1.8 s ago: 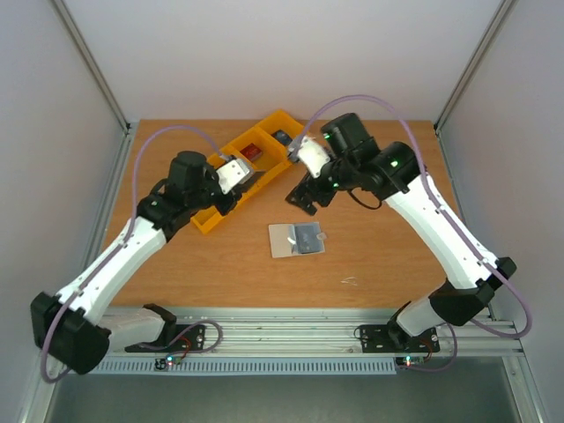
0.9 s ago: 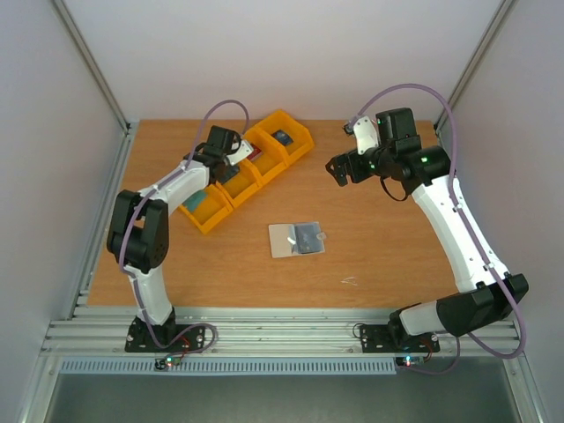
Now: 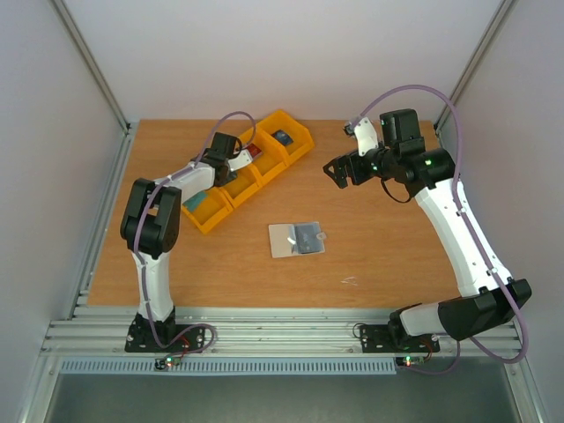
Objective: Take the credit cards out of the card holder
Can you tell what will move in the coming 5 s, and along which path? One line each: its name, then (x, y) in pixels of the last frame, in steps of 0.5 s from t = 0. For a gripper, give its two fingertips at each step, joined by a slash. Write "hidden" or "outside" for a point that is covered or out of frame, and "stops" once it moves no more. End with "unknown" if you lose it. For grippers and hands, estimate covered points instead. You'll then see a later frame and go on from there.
beige card holder with clear sleeves: (296, 240) (296, 240) (296, 240) (296, 240) (296, 240) (296, 240) (296, 240) (296, 240) (298, 240) (304, 239) (292, 216)
black VIP credit card: hidden hidden hidden hidden hidden hidden hidden hidden hidden (313, 240) (301, 214)
robot's left gripper: (223, 165)/(223, 165) (228, 164)/(232, 173) (224, 140)/(234, 155) (243, 213)/(257, 223) (260, 241)/(274, 249) (264, 235)/(278, 245) (264, 230)/(281, 238) (264, 237)/(283, 241) (274, 240)/(287, 243) (285, 240)/(285, 240) (282, 224)/(282, 224)
robot's right gripper: (326, 172)/(349, 145) (325, 173)/(347, 146) (322, 173)/(345, 150) (295, 203)/(311, 195) (290, 232)/(306, 228) (292, 126)/(316, 114) (305, 140)/(333, 134) (300, 204)/(323, 201) (300, 227)/(314, 225) (287, 224)/(296, 224) (306, 187)/(316, 178)

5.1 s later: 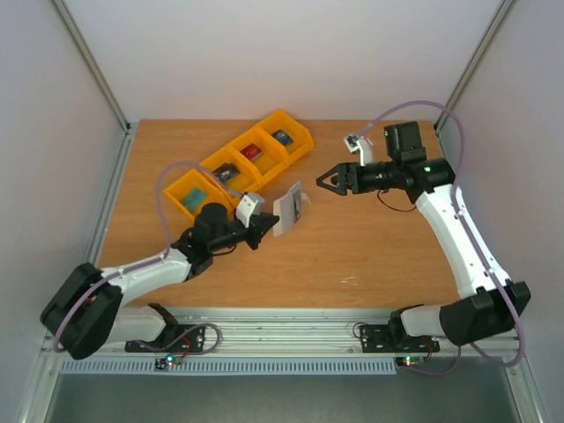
beige card holder with clear sleeves: (288, 210) (287, 191) (289, 185) (285, 185) (282, 181) (279, 180) (281, 182) (290, 189) (279, 193) (253, 198) (247, 203)
black VIP credit card: (297, 207) (300, 187) (305, 180) (300, 179) (292, 178) (291, 178) (289, 177) hidden hidden hidden hidden
robot's left gripper: (278, 216)/(278, 216) (271, 204)/(271, 204) (271, 201)/(271, 201) (268, 201)/(268, 201) (266, 195)/(266, 195) (266, 195)/(266, 195) (252, 172)/(260, 182) (247, 182)/(260, 193) (258, 189)/(269, 201) (234, 178)/(258, 186) (228, 174)/(251, 179)
robot's right gripper: (317, 186)/(328, 173) (311, 194)/(320, 174) (313, 191)/(315, 167) (307, 179)/(306, 173) (302, 185)/(300, 178) (295, 184)/(295, 177) (298, 169)/(298, 169) (309, 176)/(309, 176) (284, 183)/(284, 182) (260, 189)/(260, 188) (256, 194)/(256, 193)

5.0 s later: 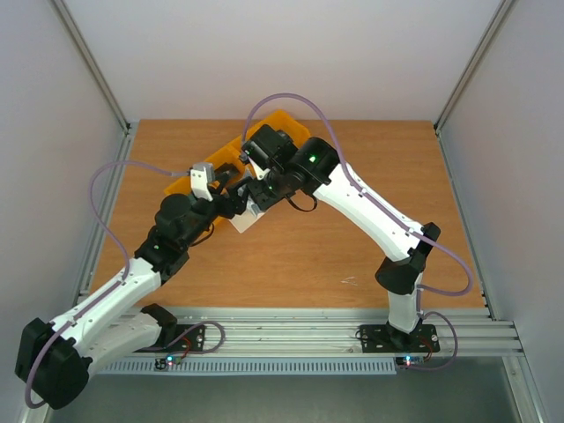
beige card holder with clear sleeves: (247, 204) (245, 206) (246, 206) (246, 195) (266, 182) (252, 185) (240, 175) (232, 172) (229, 175) stops
black VIP credit card: hidden hidden hidden hidden hidden hidden (248, 172) (244, 175) (242, 181) (242, 185) (244, 188)
robot's left gripper: (228, 174)/(251, 179) (229, 175)/(252, 181) (223, 174)/(252, 184) (220, 184)/(250, 198) (196, 187)/(230, 196) (239, 184)/(256, 202) (247, 183)/(253, 189) (240, 177)/(245, 182) (241, 182)/(241, 182) (243, 187)/(243, 187) (243, 188)/(243, 190)
robot's right gripper: (256, 194)/(256, 193) (254, 196)/(254, 195) (255, 195)/(256, 194) (257, 187)/(257, 187) (279, 173)/(279, 172) (273, 178)/(274, 177) (259, 174)/(259, 173) (250, 179)/(250, 178) (248, 185)/(250, 179) (248, 187)/(248, 186) (250, 189)/(250, 188)

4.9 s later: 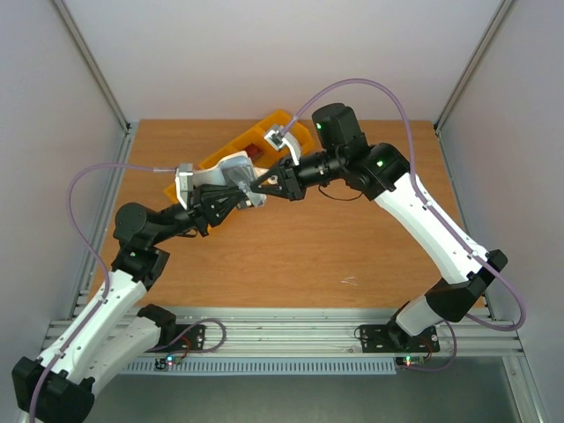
beige card holder with clear sleeves: (231, 179) (235, 178) (238, 183) (251, 180) (273, 194) (284, 234) (287, 247) stops
black VIP credit card: (243, 189) (247, 186) (250, 191) (251, 191) (250, 198) (250, 206) (257, 216) (261, 223) (262, 219) (273, 193) (276, 187)
red credit card: hidden hidden hidden (272, 178) (285, 192) (295, 232) (299, 244) stops
robot's left gripper: (243, 188)/(243, 191) (243, 190)/(243, 191) (246, 192)/(246, 192) (247, 198)/(247, 198) (245, 202)/(245, 202) (244, 212)/(244, 212) (251, 221)/(251, 221) (254, 227)/(254, 227) (253, 218)/(255, 225) (250, 174)/(263, 192) (270, 185)/(274, 199)
robot's right gripper: (250, 188)/(250, 188) (255, 186)/(255, 185) (262, 186)/(262, 185) (278, 187)/(278, 187) (294, 186)/(294, 186) (297, 236)/(300, 236) (303, 198)/(318, 185) (266, 220)/(267, 197) (267, 213)/(267, 213) (282, 180)/(282, 180) (278, 179)/(278, 179)

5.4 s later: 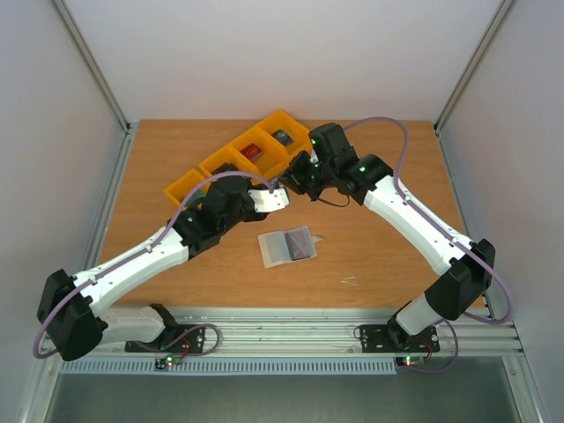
black VIP credit card: (279, 183) hidden hidden (227, 174) stops
robot's left gripper: (270, 184)/(270, 184) (253, 177)/(253, 177) (230, 163)/(230, 163) (226, 162)/(226, 162) (226, 160)/(226, 160) (221, 167)/(221, 167) (222, 167)/(222, 167) (223, 158)/(231, 174) (241, 176)/(241, 176) (234, 181)/(234, 181) (230, 177)/(230, 177)
robot's right gripper: (277, 177)/(277, 177) (304, 143)/(331, 155) (325, 137)/(348, 151) (329, 134)/(351, 148) (332, 133)/(354, 148) stops

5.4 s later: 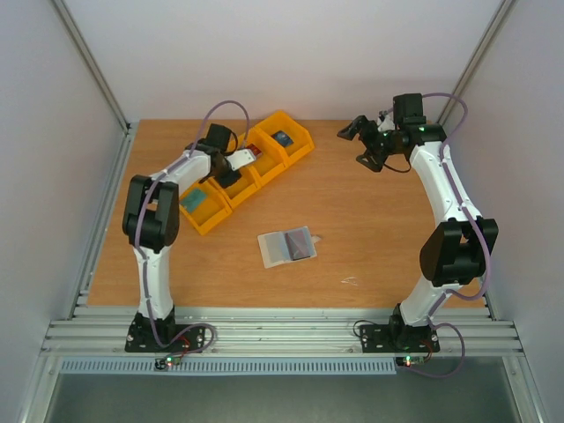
beige card holder with clear sleeves: (287, 247) (287, 247) (287, 247) (287, 247) (287, 247) (284, 247) (277, 246) (281, 235) (275, 193) (262, 169) (256, 178)
red credit card: (299, 244) (299, 244) (299, 244) (299, 244) (299, 244) (294, 245) (287, 248) (290, 237) (286, 198) (299, 208) (340, 279)
robot's left gripper: (234, 174)/(235, 175) (234, 154)/(242, 164) (239, 227)/(254, 232) (238, 239)/(255, 238) (249, 248)/(265, 244) (255, 247)/(270, 240) (258, 245)/(265, 242) (267, 238)/(268, 237) (264, 170)/(265, 171) (236, 156)/(237, 157) (242, 174)/(243, 174)
robot's right gripper: (336, 136)/(358, 149) (302, 182)/(327, 179) (286, 223)/(310, 220) (269, 178)/(294, 184) (289, 231)/(314, 232) (286, 246)/(302, 245) (272, 241)/(280, 242) (275, 230)/(283, 230) (314, 172)/(320, 161) (301, 179)/(303, 150) (293, 182)/(306, 164)

